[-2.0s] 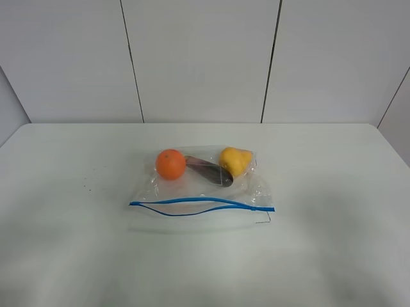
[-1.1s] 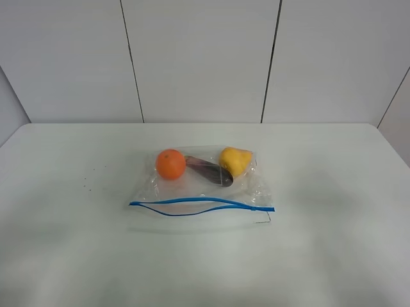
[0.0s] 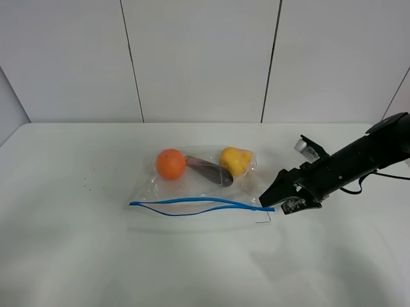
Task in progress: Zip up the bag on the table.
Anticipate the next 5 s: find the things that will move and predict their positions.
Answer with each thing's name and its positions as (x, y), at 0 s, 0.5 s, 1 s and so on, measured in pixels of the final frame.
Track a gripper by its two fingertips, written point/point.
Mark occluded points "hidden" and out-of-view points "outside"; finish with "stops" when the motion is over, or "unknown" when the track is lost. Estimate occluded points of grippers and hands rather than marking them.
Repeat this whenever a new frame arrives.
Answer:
right gripper: (261, 203)/(283, 210) (269, 183)/(282, 200) (263, 183)/(277, 200) (256, 186)/(270, 201) (256, 193)/(271, 206) (257, 194)/(273, 207) (254, 190)/(270, 204) (250, 192)/(263, 202) (250, 196)/(258, 201) (254, 200)/(257, 202) (254, 200)/(256, 201)

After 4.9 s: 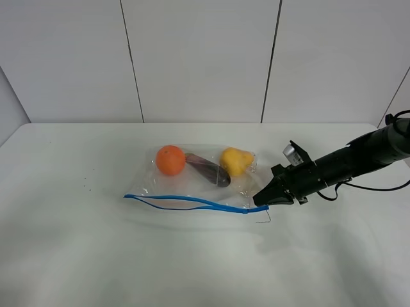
clear zip bag with blue zipper: (199, 179) (197, 174) (195, 164) stops
orange: (170, 160) (171, 158) (176, 155) (177, 154) (177, 153) (177, 154) (177, 154) (177, 154) hidden (177, 154) (177, 154)
left gripper: outside outside outside outside outside outside outside (51, 83)/(71, 120) (165, 98)/(177, 179) (229, 132)/(231, 204) (241, 151)/(238, 202)
right gripper: (254, 201)/(257, 202) (250, 193)/(252, 195) (248, 175)/(250, 177) stops

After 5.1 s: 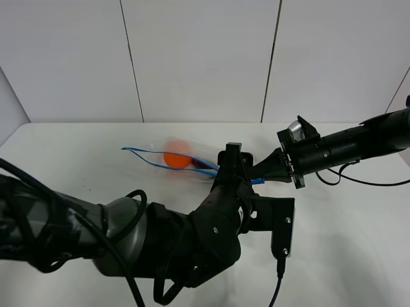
left gripper: (242, 154)/(239, 201) (240, 161)/(238, 191) (237, 173)/(237, 182) (241, 178)/(241, 182) (242, 178)/(242, 182) (239, 177)/(239, 181) (234, 177)/(234, 181) (232, 178)/(232, 182) (227, 177)/(227, 180) (202, 169)/(202, 173) (164, 159)/(164, 163)

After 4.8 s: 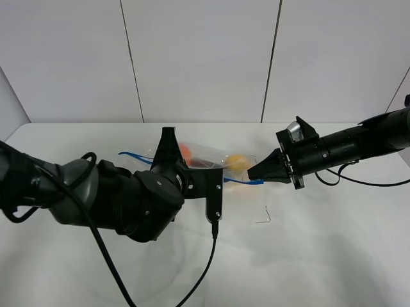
left gripper: (170, 161)/(170, 165) (150, 156)/(150, 159) (134, 152)/(134, 155) (129, 151)/(129, 155) (125, 150)/(125, 154) (123, 150)/(123, 154) (123, 150)/(123, 154) (122, 149)/(123, 156) (122, 137)/(128, 168) (118, 122)/(134, 176) (108, 104)/(133, 167)

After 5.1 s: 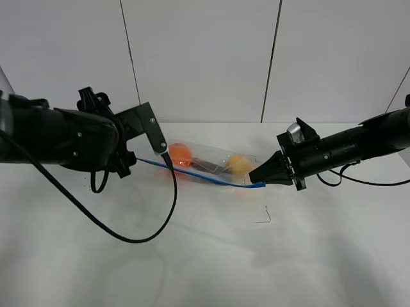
left gripper: (104, 97)/(133, 161) (91, 13)/(119, 75) (25, 3)/(50, 74) outside outside outside outside outside outside outside outside

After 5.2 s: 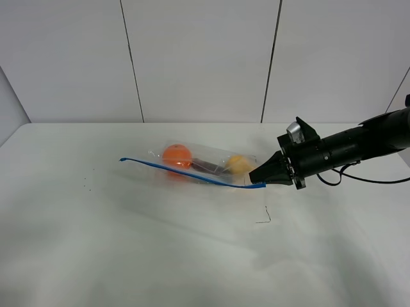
clear zip bag with blue zipper: (195, 165) (197, 171) (198, 175) (199, 184) (199, 188) stops
purple eggplant: (209, 169) (211, 172) (212, 174) (212, 176) stops
right gripper: (250, 177)/(252, 179) (245, 171)/(257, 186) (243, 167)/(259, 190) (249, 180)/(270, 199) (286, 174)/(319, 179) (330, 136)/(368, 133) (361, 99)/(398, 95) outside outside outside outside

